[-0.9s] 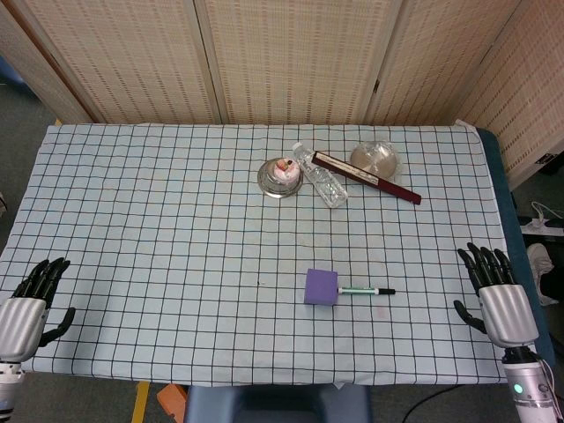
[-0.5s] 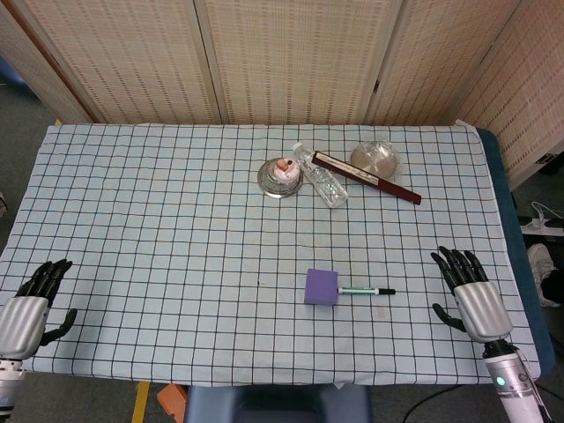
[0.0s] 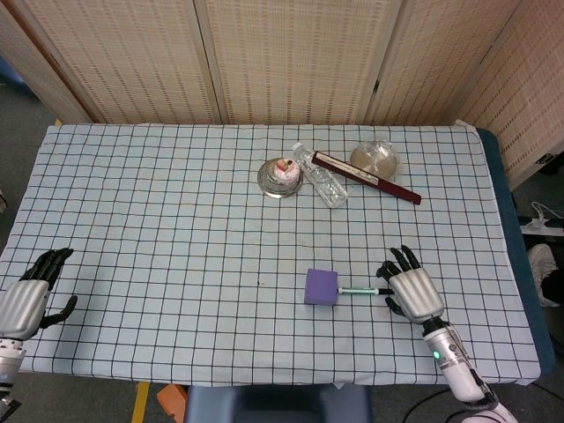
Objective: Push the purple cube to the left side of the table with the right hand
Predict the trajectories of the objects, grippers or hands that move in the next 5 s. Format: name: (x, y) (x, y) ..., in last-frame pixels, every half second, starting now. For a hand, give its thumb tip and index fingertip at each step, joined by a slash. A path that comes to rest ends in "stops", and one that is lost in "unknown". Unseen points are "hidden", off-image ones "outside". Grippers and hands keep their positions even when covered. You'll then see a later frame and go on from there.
purple cube: (321, 287) (321, 287) (321, 287) (321, 287) (321, 287) (321, 287) (321, 287) (316, 287) (296, 285) (268, 285) (239, 287)
green marker with black cap: (367, 291) (367, 291) (367, 291) (368, 295) (370, 294) (377, 293) (376, 291) (362, 288) (340, 284) (312, 281) (283, 280)
left hand: (75, 297)/(72, 251) (76, 294)/(74, 248) (75, 295)/(74, 249) (77, 295)/(76, 249) (77, 295)/(76, 249) (76, 295)/(75, 249) (76, 295)/(75, 249) (75, 295)/(75, 249) (74, 294)/(73, 247) (70, 290)/(67, 244) (65, 288)/(61, 242)
right hand: (388, 299)/(378, 273) (364, 297)/(357, 276) (360, 300)/(352, 281) (356, 302)/(350, 286) (360, 304)/(353, 287) (365, 301)/(359, 283) (364, 297)/(359, 280) (351, 294)/(346, 277) (329, 290)/(322, 274) (301, 289)/(293, 272) (274, 289)/(263, 272)

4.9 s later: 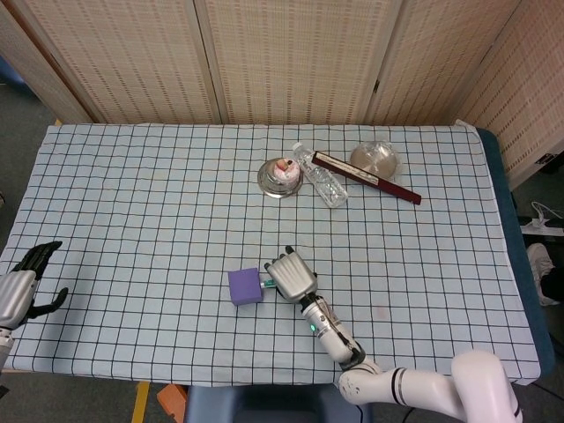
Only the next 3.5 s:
purple cube: (245, 286) (217, 289) (187, 297) (161, 307) (157, 309) stops
green marker with black cap: (289, 280) (261, 279) (230, 284) (205, 292) (209, 285) (301, 262) (360, 276) (364, 268)
left hand: (65, 288)/(62, 242) (63, 286)/(58, 241) (57, 286)/(50, 239) (49, 286)/(41, 238) (51, 285)/(43, 237) (56, 285)/(49, 239) (63, 287)/(58, 242) (67, 290)/(63, 244)
right hand: (279, 289)/(269, 272) (251, 289)/(240, 272) (220, 294)/(207, 278) (196, 301)/(182, 286) (197, 296)/(183, 280) (290, 273)/(279, 255) (349, 283)/(342, 265) (375, 286)/(363, 248)

